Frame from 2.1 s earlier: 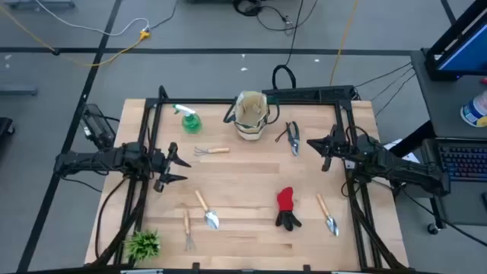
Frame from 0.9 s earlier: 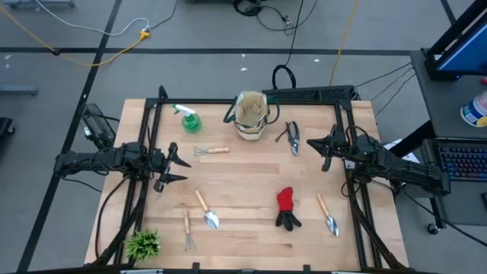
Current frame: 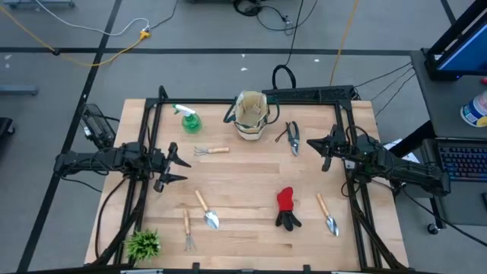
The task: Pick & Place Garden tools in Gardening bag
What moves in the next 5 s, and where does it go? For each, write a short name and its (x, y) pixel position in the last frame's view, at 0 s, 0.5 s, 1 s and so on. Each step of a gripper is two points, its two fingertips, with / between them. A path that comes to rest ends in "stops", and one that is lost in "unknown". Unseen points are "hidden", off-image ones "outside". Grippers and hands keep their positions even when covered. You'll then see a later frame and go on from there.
robot's left gripper: (191, 168)/(187, 179) (191, 167)/(188, 178) (192, 162)/(189, 174) (187, 149)/(187, 162) (188, 145)/(188, 156) (190, 146)/(190, 158) (190, 144)/(190, 155) (191, 131)/(195, 142) (192, 115)/(197, 125) (191, 102)/(196, 112) (182, 104)/(183, 114)

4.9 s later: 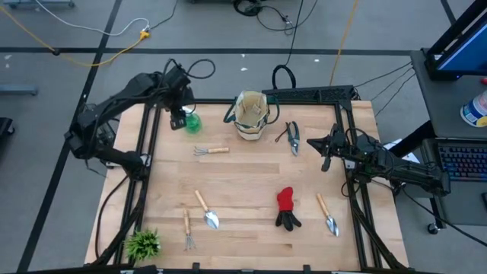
green spray bottle: (189, 119) (189, 119) (189, 119) (189, 119) (189, 119) (189, 119) (190, 119) (190, 117) (191, 114) (195, 109) (216, 92)
robot's left gripper: (182, 105)/(185, 115) (182, 103)/(182, 113) (185, 106)/(184, 116) (185, 106)/(184, 116) (185, 106)/(185, 116) (184, 106)/(185, 115) (185, 106)/(185, 115) (184, 106)/(184, 114) (184, 109)/(184, 111) (186, 105)/(186, 107) (200, 85)/(201, 88)

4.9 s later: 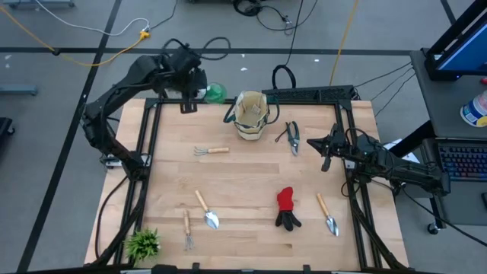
green spray bottle: (211, 93) (236, 89) (244, 95) (250, 102) (249, 103) (249, 104) (253, 101) (253, 100) (253, 110) stops
robot's left gripper: (198, 87)/(198, 90) (219, 86)/(219, 89) (235, 91)/(235, 94) (239, 97)/(238, 100) (238, 98)/(237, 101) (240, 98)/(239, 101) (243, 92)/(243, 96) (243, 91)/(242, 95) (245, 87)/(243, 94) (245, 86)/(243, 95) (246, 111)/(246, 118)

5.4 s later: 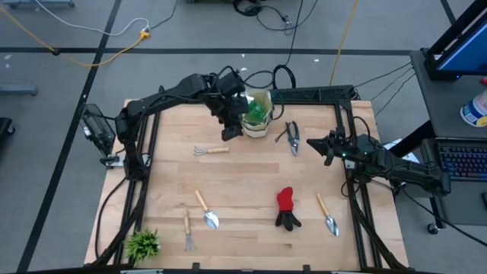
robot's left gripper: (241, 129)/(242, 135) (240, 129)/(241, 136) (249, 127)/(250, 134) (231, 133)/(233, 140) (209, 139)/(209, 146) (199, 144)/(198, 151) (194, 149)/(194, 155) stops
robot's right gripper: (307, 141)/(307, 141) (307, 141)/(307, 141) (306, 142)/(306, 142) (304, 144)/(304, 144) (304, 136)/(304, 136) (299, 139)/(299, 139) (281, 162)/(281, 162) (275, 193)/(275, 192) (286, 201)/(281, 191) (290, 201)/(282, 194) (294, 200)/(284, 195)

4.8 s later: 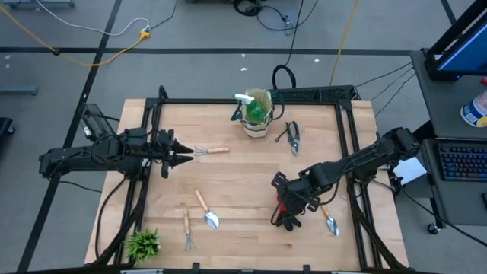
red and black glove: (287, 209) (287, 209) (288, 209) (282, 204) (264, 174) (258, 143) (254, 113) (253, 96) (252, 97) (250, 101) (249, 104)
robot's right gripper: (292, 201)/(283, 194) (291, 203)/(281, 199) (293, 203)/(283, 199) (287, 201)/(284, 199) (274, 171)/(274, 169) (258, 129)/(259, 127) (255, 109)/(256, 108) (257, 102)/(258, 101) (254, 103)/(255, 102) (253, 106)/(254, 105) (252, 109)/(255, 104)

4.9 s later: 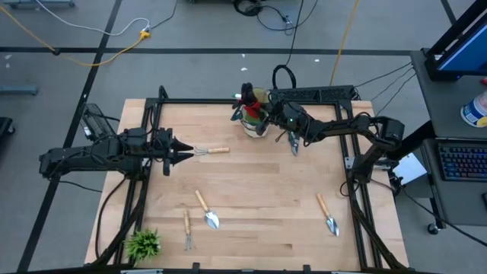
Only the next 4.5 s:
red and black glove: (250, 102) (247, 110) (257, 113) stops
robot's right gripper: (252, 108)/(255, 104) (251, 111)/(257, 103) (254, 108)/(260, 100) (281, 119)/(287, 111) (296, 131)/(302, 124) (296, 129)/(303, 125) (295, 129)/(302, 125) (295, 130)/(302, 127) (293, 129)/(301, 126) (293, 134)/(300, 132)

